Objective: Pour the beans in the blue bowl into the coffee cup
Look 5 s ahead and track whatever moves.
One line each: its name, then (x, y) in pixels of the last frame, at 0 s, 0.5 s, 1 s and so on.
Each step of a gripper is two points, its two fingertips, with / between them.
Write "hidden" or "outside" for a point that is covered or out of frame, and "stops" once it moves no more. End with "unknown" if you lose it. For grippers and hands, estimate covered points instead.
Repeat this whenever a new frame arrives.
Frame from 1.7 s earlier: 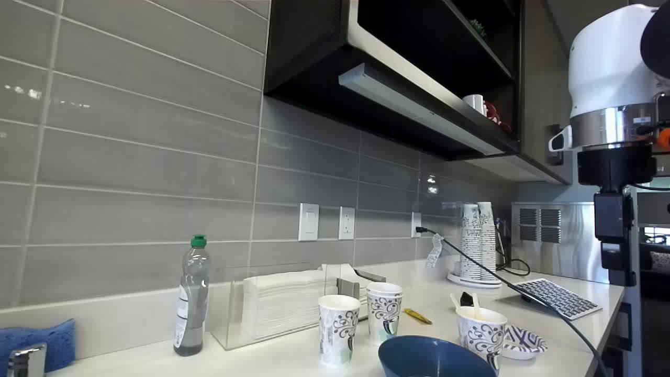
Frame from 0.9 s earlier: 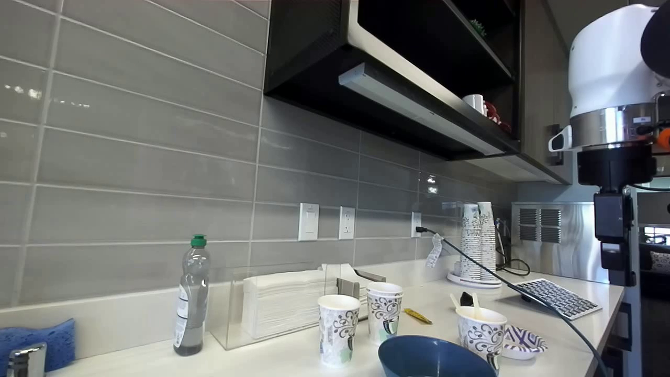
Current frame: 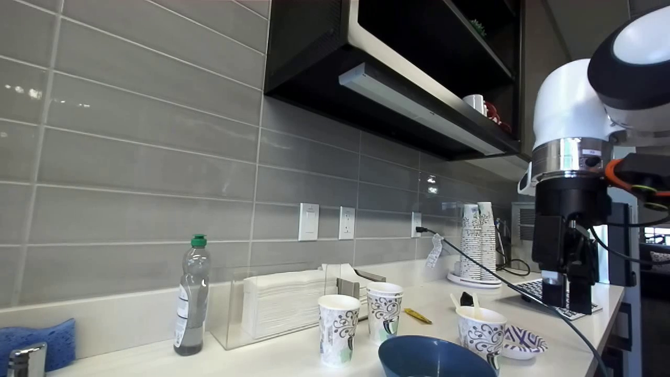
gripper: (580, 311)/(555, 306) (579, 319)/(553, 314) (574, 333)/(530, 327) (546, 346)/(493, 336) (544, 349)/(492, 340) (538, 358)/(483, 348) (520, 363)/(464, 351) (511, 365)/(457, 351) (506, 372)/(460, 362) (491, 376)/(472, 373) (474, 365)/(469, 364)

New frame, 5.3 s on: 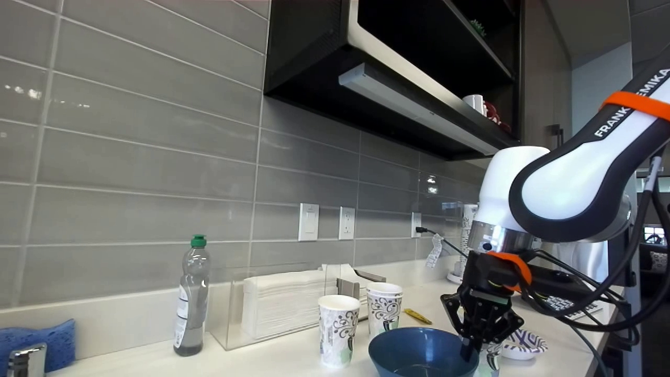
blue bowl: (424, 367) (425, 356) (430, 340) (430, 308) (428, 295) (413, 267) (398, 244) (395, 244) (385, 245) (365, 244) (355, 246)
gripper: (470, 359)/(466, 358) (469, 342)/(467, 342) (473, 325)/(470, 325) (471, 287)/(468, 286) (469, 280)/(466, 280) (458, 235)/(455, 235) (429, 224)/(427, 224) (427, 224)/(425, 224) (415, 221)/(413, 221) (387, 220)/(386, 221) (379, 220)/(378, 221)

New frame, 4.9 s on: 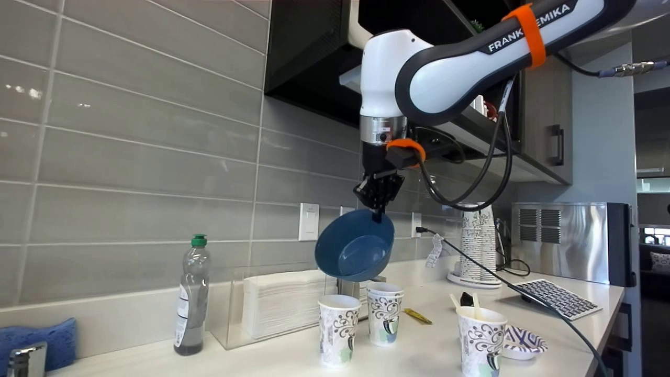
blue bowl: (355, 245) (354, 249) (351, 247) (347, 249) (344, 250) (341, 252) (339, 254) (343, 254) (346, 253) (350, 250) (355, 241)
dark brown beans: hidden hidden (354, 278) (352, 279) (349, 280) (347, 282) (342, 286) (343, 287) (345, 288) (345, 289) hidden
gripper: (379, 220)/(378, 221) (377, 223)/(375, 224) (372, 219)/(371, 220) (367, 219)/(365, 220) (364, 220)/(363, 221) (357, 218)/(356, 219) (355, 220)/(353, 221) (355, 217)/(354, 219) (357, 215)/(356, 216) (359, 212)/(358, 214) (360, 209)/(360, 211)

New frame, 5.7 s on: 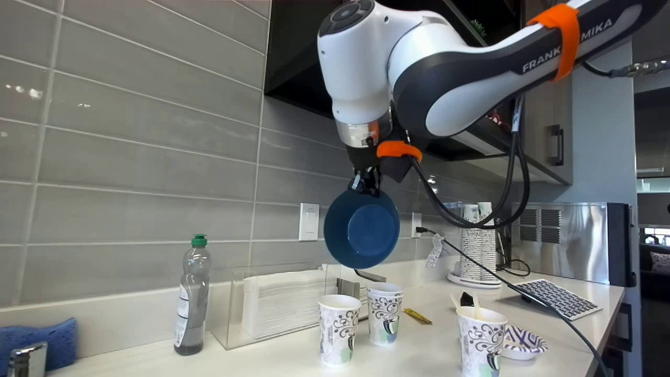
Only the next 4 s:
blue bowl: (361, 228) (366, 227) (370, 243) (377, 279) (397, 325) (408, 351) (417, 372) (414, 375) (409, 376)
gripper: (376, 193)/(374, 194) (390, 193)/(389, 194) (400, 215)/(398, 216) (413, 253)/(411, 253) (437, 300)/(434, 299) (451, 336)/(449, 336) (461, 356)/(459, 356) (462, 362)/(454, 361) (475, 355)/(441, 351)

